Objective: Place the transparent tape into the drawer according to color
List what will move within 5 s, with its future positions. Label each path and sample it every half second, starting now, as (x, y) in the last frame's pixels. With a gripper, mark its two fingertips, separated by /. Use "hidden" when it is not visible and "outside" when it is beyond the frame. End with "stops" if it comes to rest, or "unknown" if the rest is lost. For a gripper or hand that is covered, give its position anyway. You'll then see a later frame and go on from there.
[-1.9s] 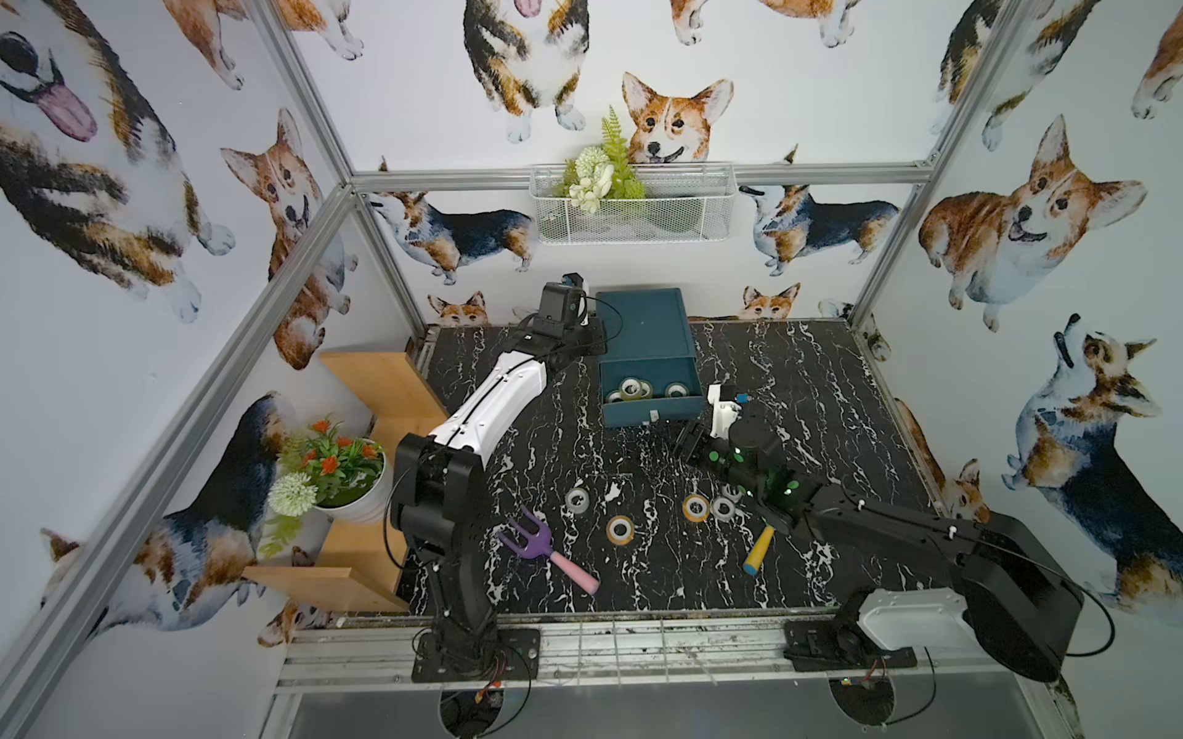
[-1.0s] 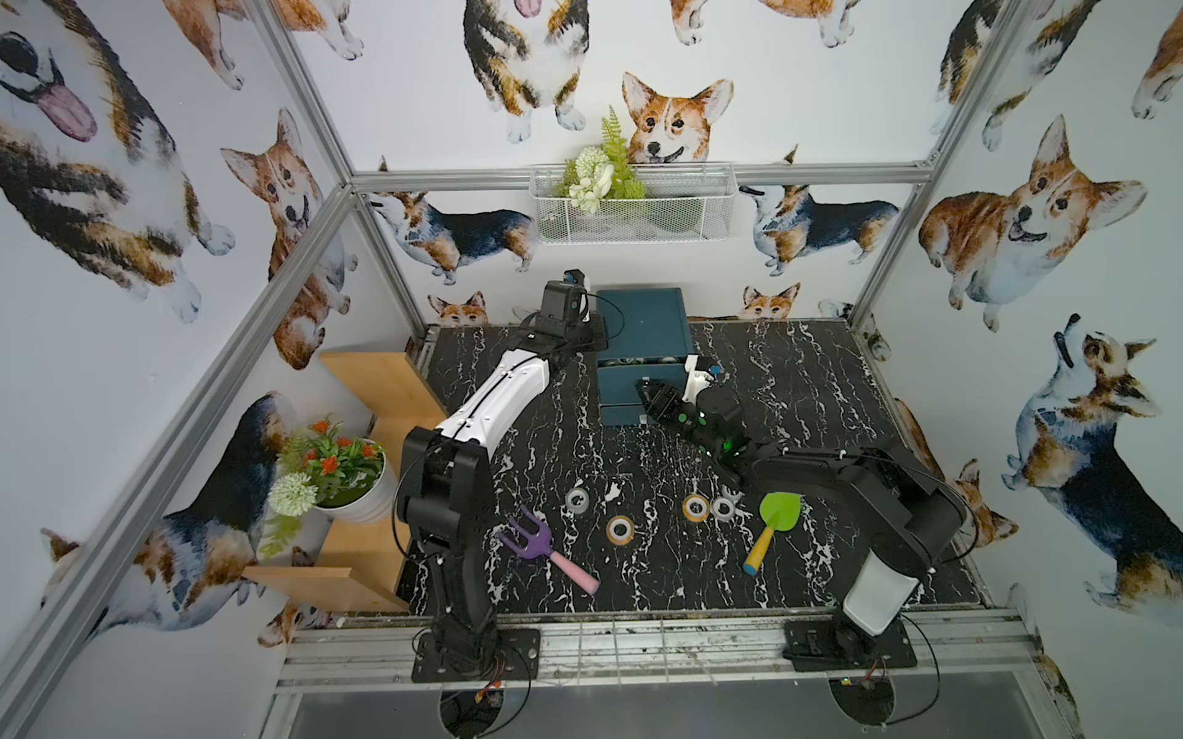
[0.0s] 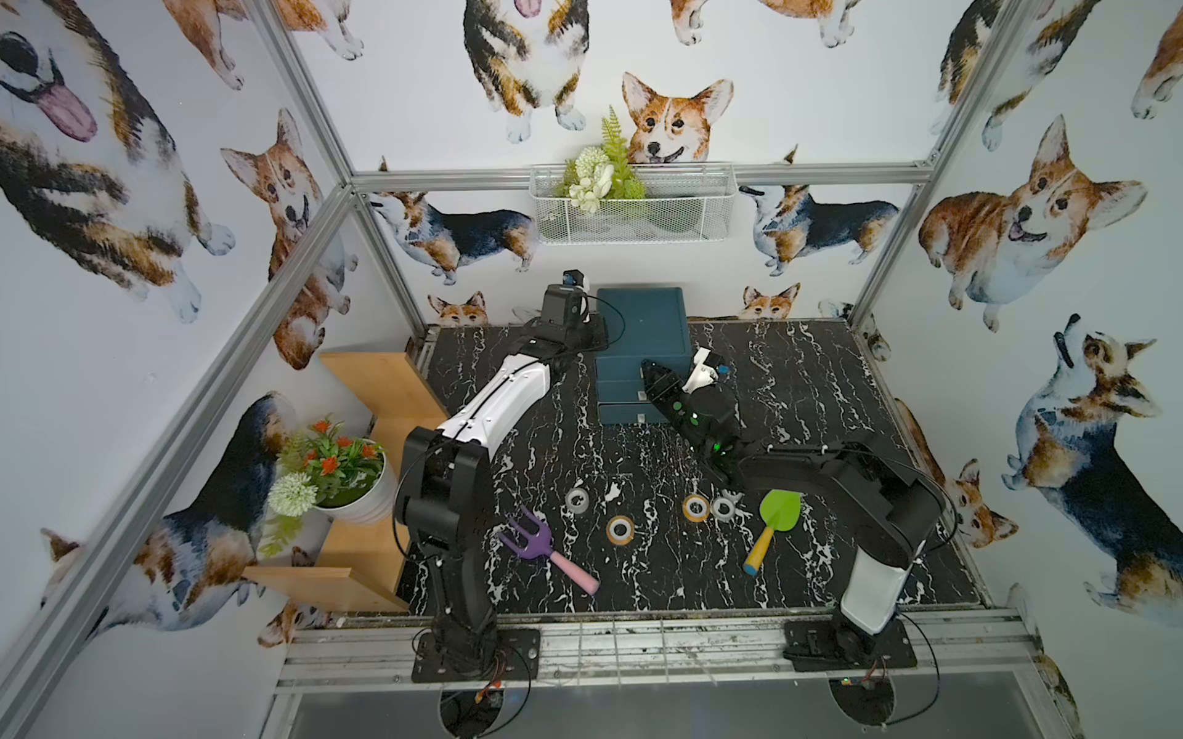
teal middle drawer: (643, 386) (645, 384) (645, 384) (645, 384) (645, 384) (645, 384) (645, 387) (646, 395) (649, 404) stops
right gripper: (641, 369)/(649, 364) (641, 369)/(649, 364) (651, 400)/(659, 392) (645, 403)/(653, 395) (643, 401)/(651, 394) (643, 399)/(650, 394) (644, 404)/(650, 400) (647, 420)/(653, 416) (650, 433)/(656, 430) stops

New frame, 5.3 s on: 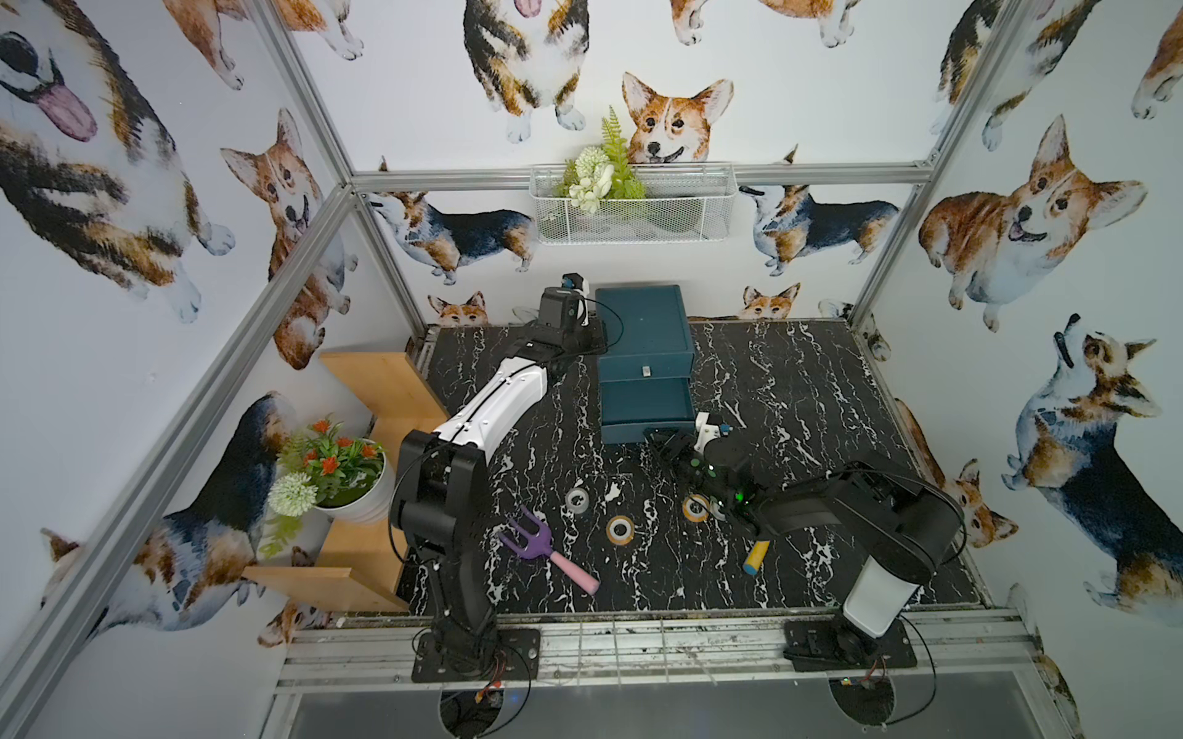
left gripper: (603, 334)/(603, 353) (603, 334)/(603, 353) (597, 336)/(597, 356) (586, 350)/(586, 372) (574, 412)/(574, 430) (568, 424)/(568, 443) stops
right gripper: (645, 438)/(653, 432) (656, 456)/(664, 445) (667, 467)/(674, 454) (676, 480)/(683, 463) (685, 505)/(689, 484) (696, 513)/(696, 491) (714, 514)/(714, 493) (719, 513)/(719, 496) (719, 512)/(719, 497) (716, 496)/(716, 481) (702, 440)/(702, 423)

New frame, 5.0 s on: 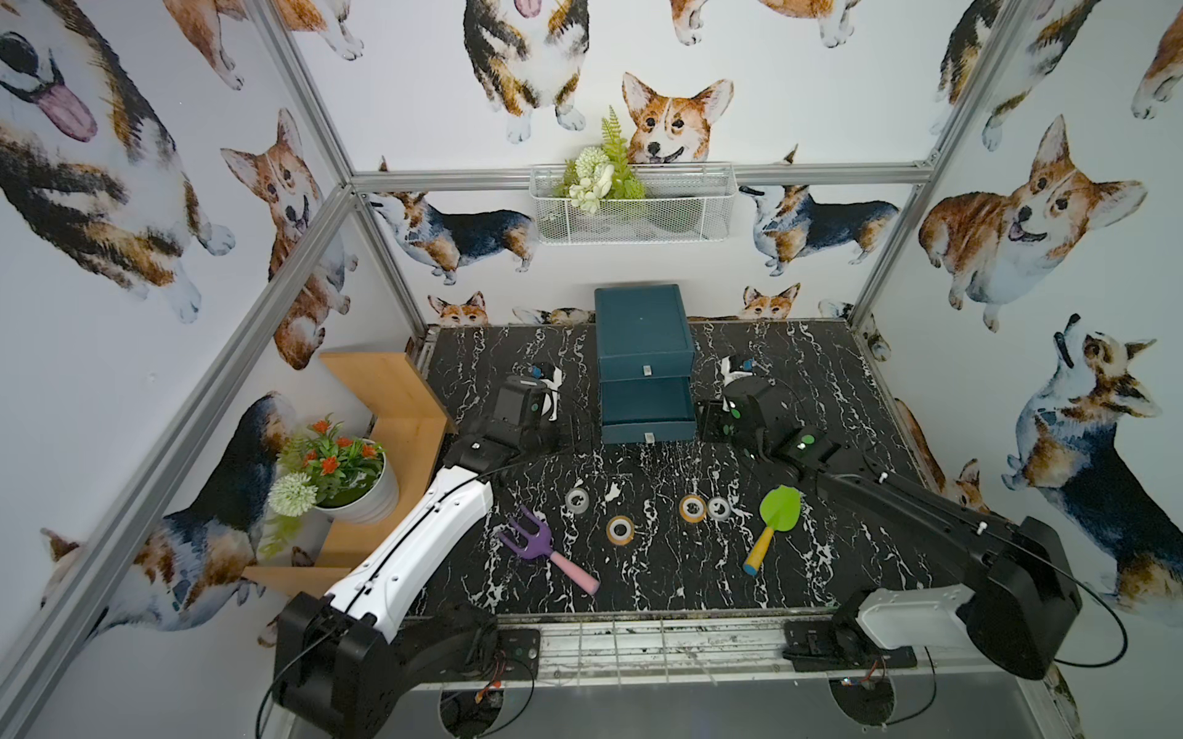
left gripper: (573, 429)/(573, 449) (573, 429)/(573, 449) (573, 429)/(573, 449) (575, 429)/(575, 450) (583, 445)/(582, 467) (592, 487)/(589, 510) (584, 496)/(580, 515) (588, 487)/(584, 504) (607, 443)/(604, 459) (636, 396)/(632, 413) (638, 400)/(632, 415)
right gripper: (701, 436)/(701, 419) (665, 416)/(665, 399) (658, 416)/(658, 399) (670, 425)/(669, 401) (693, 453)/(688, 427) (705, 465)/(701, 439) (707, 463)/(703, 437) stops

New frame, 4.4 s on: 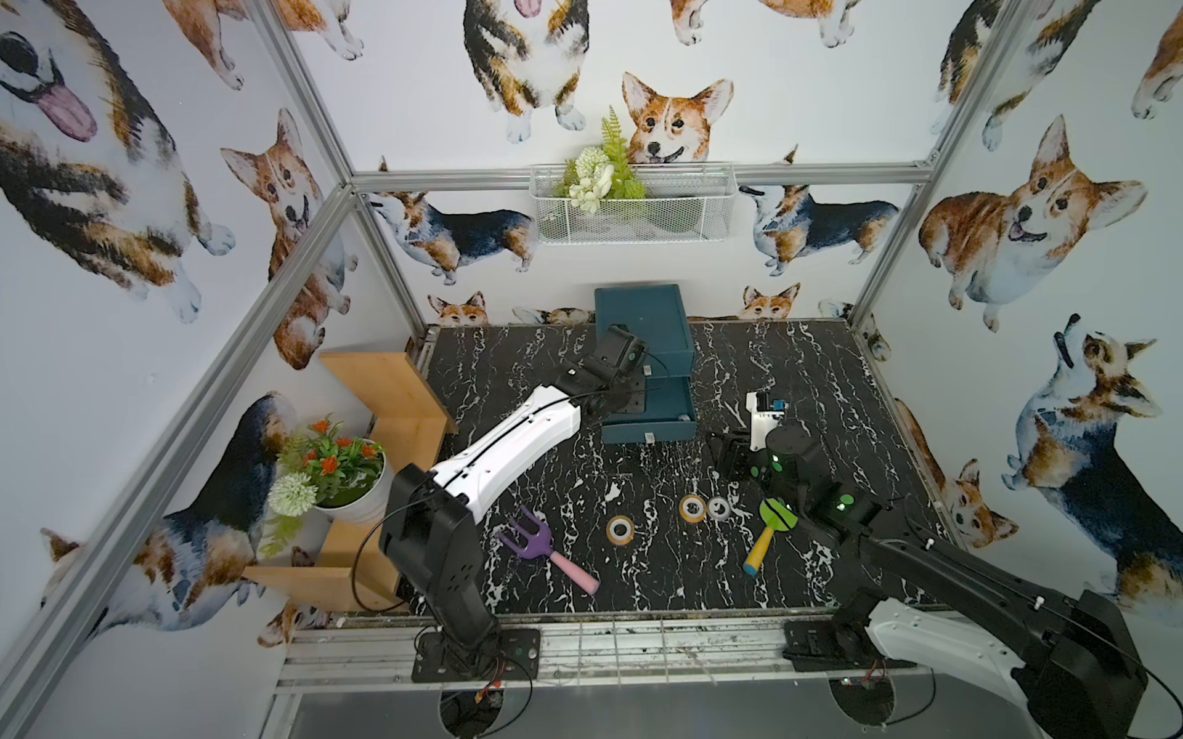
left gripper: (636, 395)/(632, 412) (638, 399)/(632, 415) (639, 403)/(632, 417) (622, 398)/(617, 420) (592, 408)/(587, 432) stops
right gripper: (713, 462)/(710, 436) (715, 461)/(712, 435) (717, 460)/(713, 434) (713, 479)/(709, 455) (715, 511)/(711, 488) (723, 530)/(717, 508) (719, 527)/(713, 504) (719, 517)/(715, 493) stops

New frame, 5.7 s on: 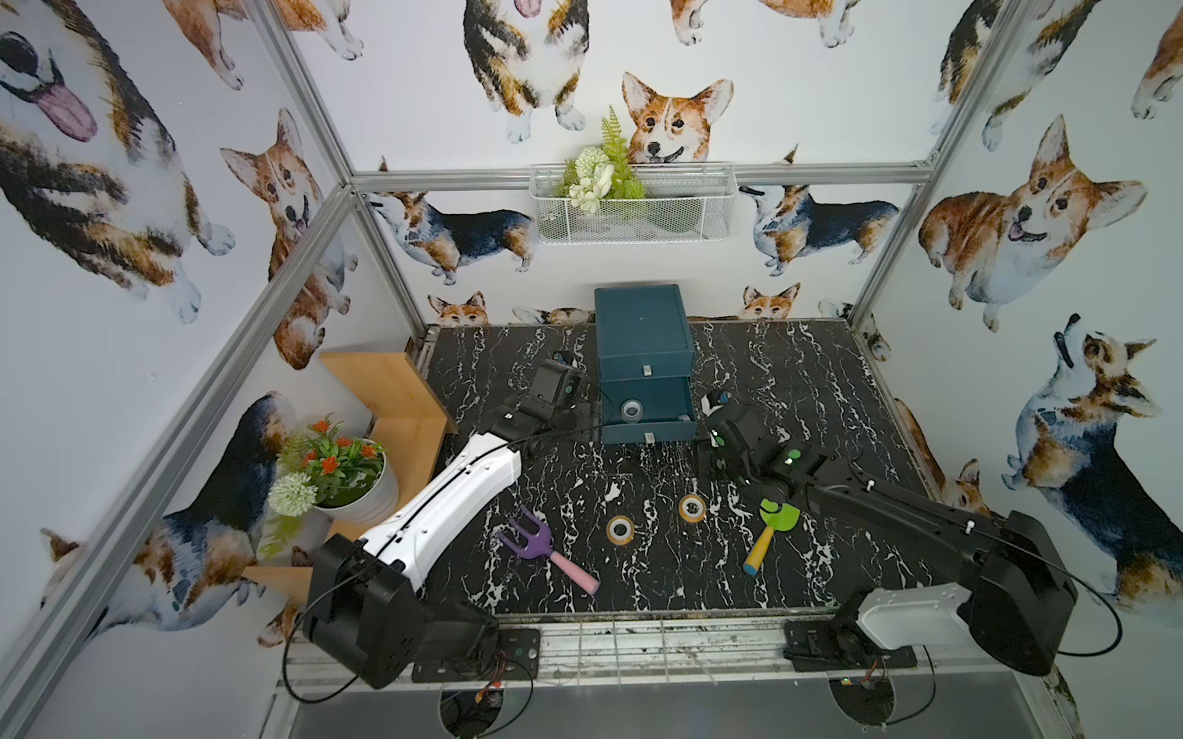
left gripper: (586, 410)/(580, 434) (586, 410)/(580, 434) (586, 410)/(580, 434) (582, 401)/(578, 425) (605, 347)/(603, 368) stops
right gripper: (701, 471)/(699, 456) (651, 423)/(649, 408) (648, 423)/(644, 401) (659, 439)/(656, 415) (682, 478)/(680, 454) (680, 494)/(679, 470) (673, 495)/(673, 473) (657, 461)/(658, 438) (657, 437)/(658, 414) (661, 420)/(660, 398) (656, 424)/(652, 405)

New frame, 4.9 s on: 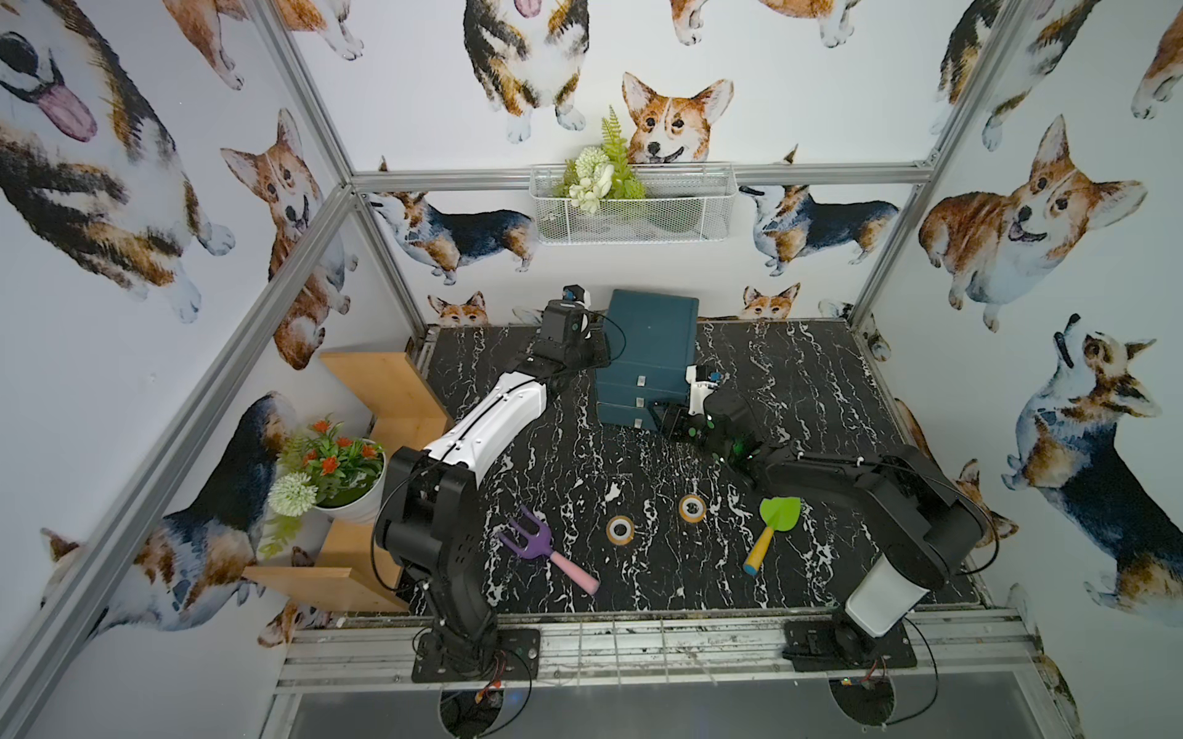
right gripper: (654, 423)/(651, 405) (665, 427)/(664, 406) (668, 442)/(667, 422) (658, 443)/(660, 426) (653, 436)/(658, 423) (651, 425)/(657, 417) (651, 420)/(656, 416) (653, 429)/(659, 426) (656, 442)/(662, 438) (658, 453)/(664, 449) (656, 453)/(662, 449)

